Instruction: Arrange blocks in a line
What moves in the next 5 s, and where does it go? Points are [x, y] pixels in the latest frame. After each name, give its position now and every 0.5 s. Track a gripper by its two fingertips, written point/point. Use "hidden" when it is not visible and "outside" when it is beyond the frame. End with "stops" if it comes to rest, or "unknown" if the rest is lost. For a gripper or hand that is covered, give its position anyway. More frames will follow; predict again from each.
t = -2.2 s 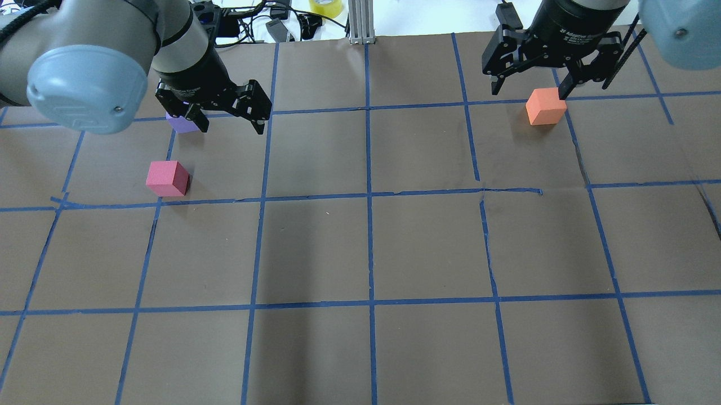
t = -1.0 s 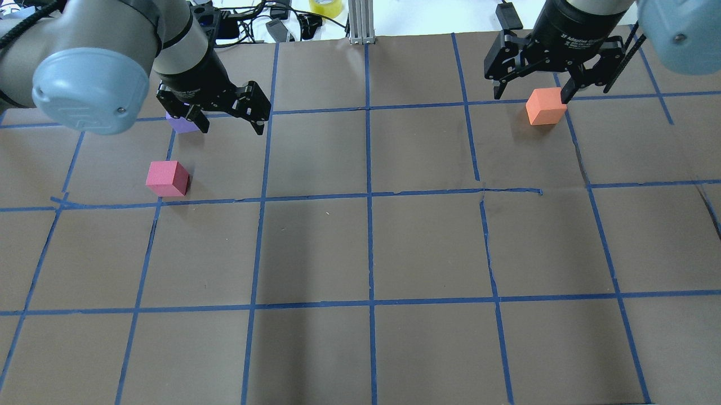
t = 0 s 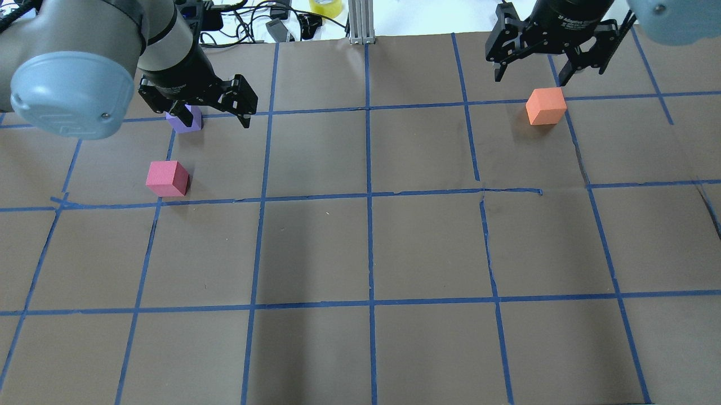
orange block: [545, 106] [545, 106] [545, 106] [545, 106] [545, 106] [545, 106] [546, 107] [548, 107] [528, 104] [503, 101] [463, 100]
robot's left gripper: [193, 123]/[246, 124] [176, 117]/[231, 120] [194, 128]/[247, 129] [194, 133]/[247, 134] [198, 137]/[249, 137] [198, 137]/[249, 138] [198, 138]/[249, 139] [197, 138]/[249, 138] [194, 138]/[246, 138] stops
robot's right gripper: [501, 75]/[560, 79] [536, 28]/[587, 29] [550, 56]/[594, 54] [538, 89]/[577, 84] [537, 95]/[574, 89] [535, 98]/[571, 93] [532, 102]/[568, 98] [535, 105]/[565, 100] [538, 105]/[561, 102] [522, 101]/[545, 98] [436, 96]/[459, 95]

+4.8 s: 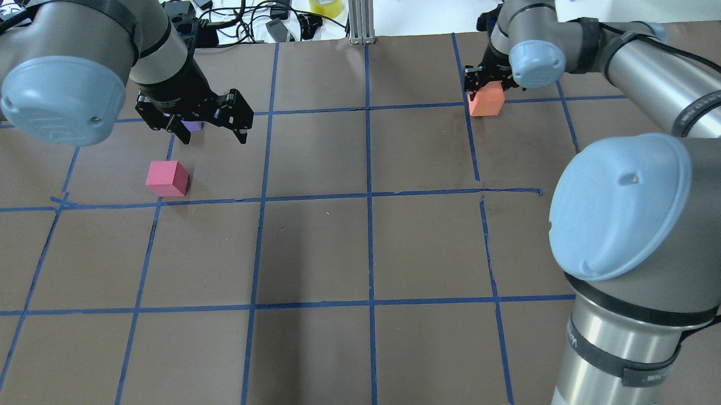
orange block: [487, 99] [420, 102] [358, 105] [358, 108] stops
robot's left gripper: [192, 140]/[243, 139] [188, 140]/[240, 139] [188, 140]/[239, 139] [189, 141]/[241, 139] [189, 139]/[241, 138] [185, 130]/[237, 129] [215, 107]/[264, 103] [266, 91]/[311, 86] [310, 85]/[350, 78] [331, 96]/[369, 88] [336, 109]/[372, 102]
robot's right gripper: [472, 96]/[495, 95] [381, 98]/[405, 98] [351, 100]/[374, 102] [348, 105]/[374, 107] [343, 103]/[379, 106] [362, 77]/[405, 77] [424, 111]/[478, 110] [473, 111]/[534, 115] [500, 89]/[565, 94] [502, 100]/[566, 101] [502, 96]/[566, 98]

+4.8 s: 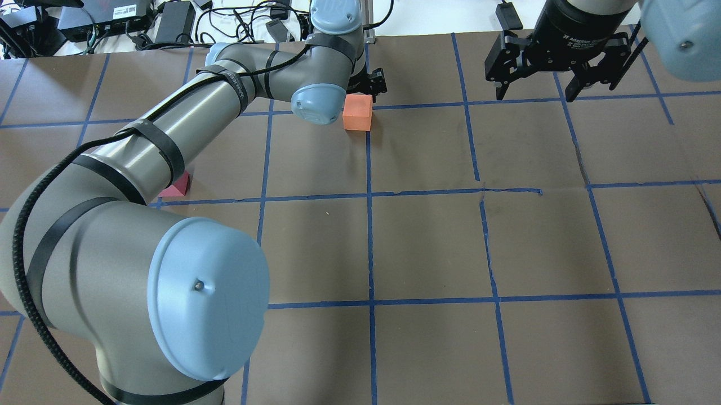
orange block: [357, 113] [357, 113] [357, 113] [357, 113] [358, 113] [356, 109] [322, 100] [267, 96] [223, 104] [182, 114] [163, 119]
robot's left gripper: [335, 105]/[372, 98] [338, 113]/[373, 106] [343, 116]/[378, 110] [343, 114]/[378, 110] [343, 114]/[375, 110] [346, 108]/[367, 106] [313, 97]/[334, 93] [256, 95]/[278, 90] [208, 105]/[231, 101] [171, 113]/[194, 111] [152, 117]/[175, 116]

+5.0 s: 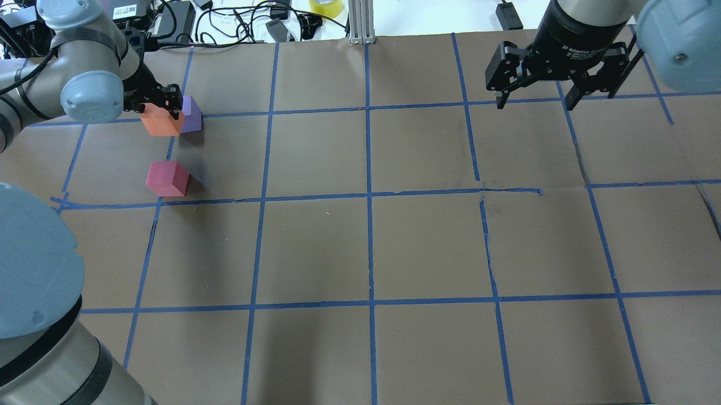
orange block: [162, 118] [168, 126] [172, 130] [175, 131] [176, 133] [177, 137] stops
robot's left gripper: [153, 117]/[175, 116] [155, 125]/[176, 126] [164, 130]/[185, 130] [166, 130]/[187, 130] [167, 132]/[187, 131] [167, 137]/[188, 136] [168, 138]/[188, 138] [162, 142]/[192, 140] [145, 137]/[183, 135] [126, 126]/[169, 125] [154, 111]/[203, 108]

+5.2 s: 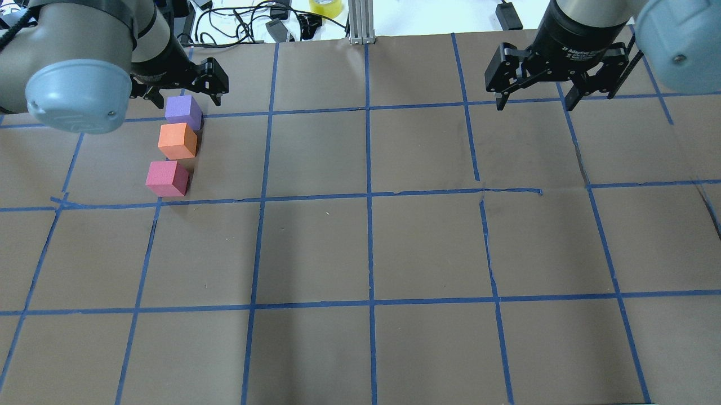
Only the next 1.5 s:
robot's left gripper: [165, 105]/[217, 102] [159, 110]/[221, 105] [160, 116]/[224, 111] [165, 118]/[229, 113]

